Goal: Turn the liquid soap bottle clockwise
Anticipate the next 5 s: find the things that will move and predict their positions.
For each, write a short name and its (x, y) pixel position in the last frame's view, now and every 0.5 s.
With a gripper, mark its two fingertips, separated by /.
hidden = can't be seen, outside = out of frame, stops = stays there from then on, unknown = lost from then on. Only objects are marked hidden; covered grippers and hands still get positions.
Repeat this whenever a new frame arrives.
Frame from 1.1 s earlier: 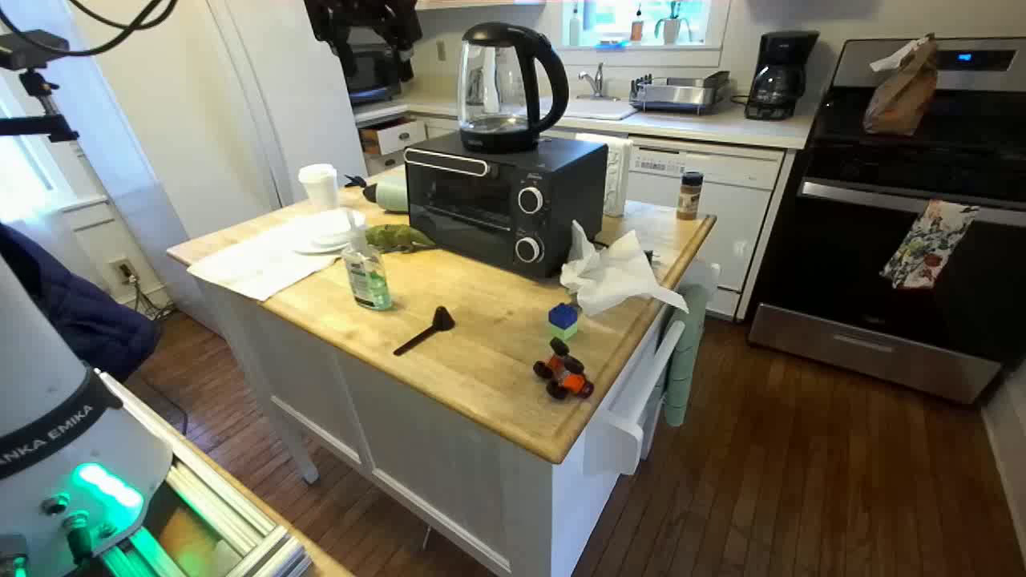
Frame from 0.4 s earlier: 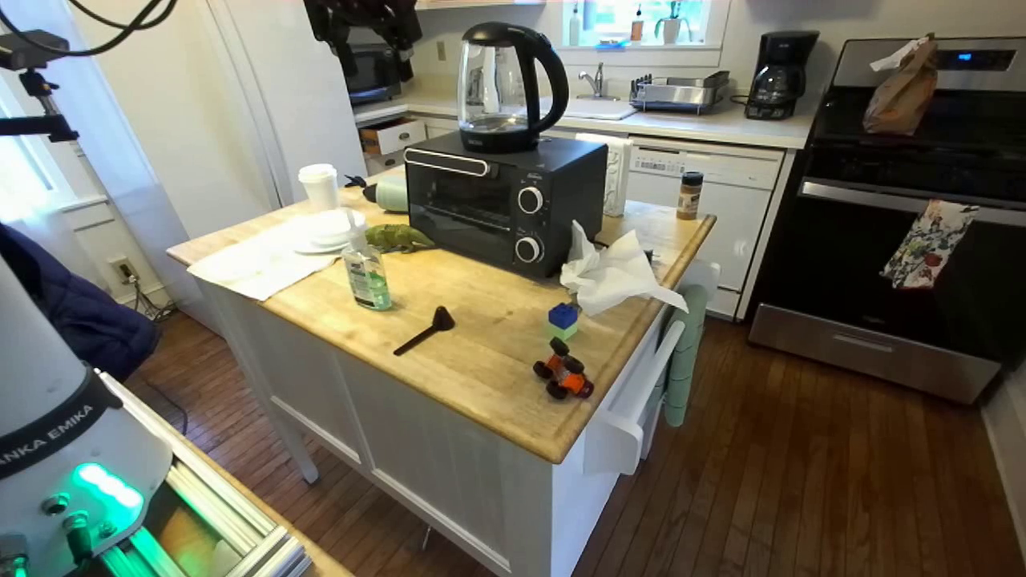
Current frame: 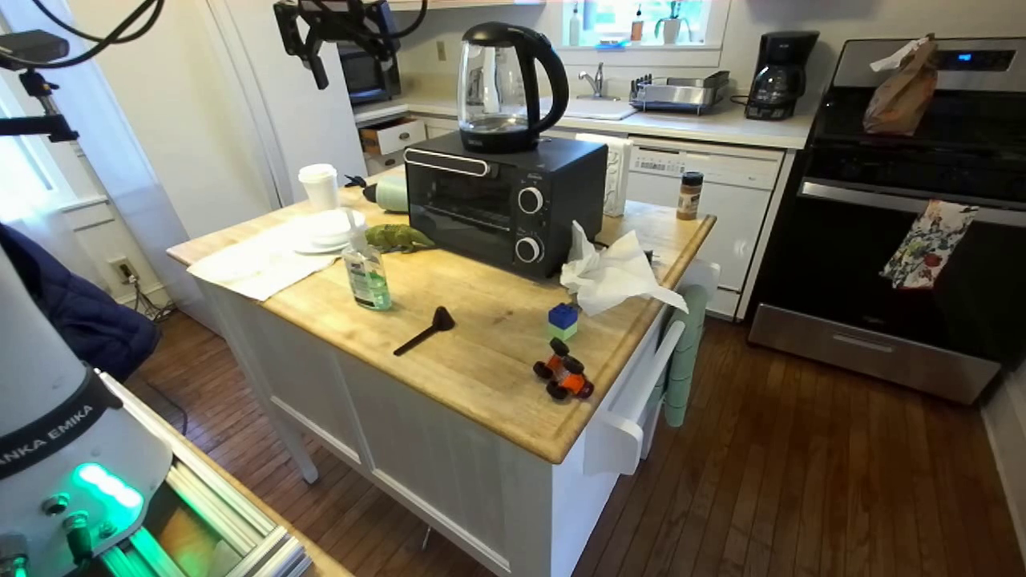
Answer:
gripper: (385, 87)/(328, 87) (355, 113)/(293, 116) (334, 135)/(269, 136) (339, 143)/(274, 146) (355, 173)/(295, 183) (359, 187)/(303, 203) (363, 196)/(312, 215) (362, 206)/(317, 225) (363, 210)/(324, 228) (362, 216)/(335, 229) (359, 218)/(342, 228)

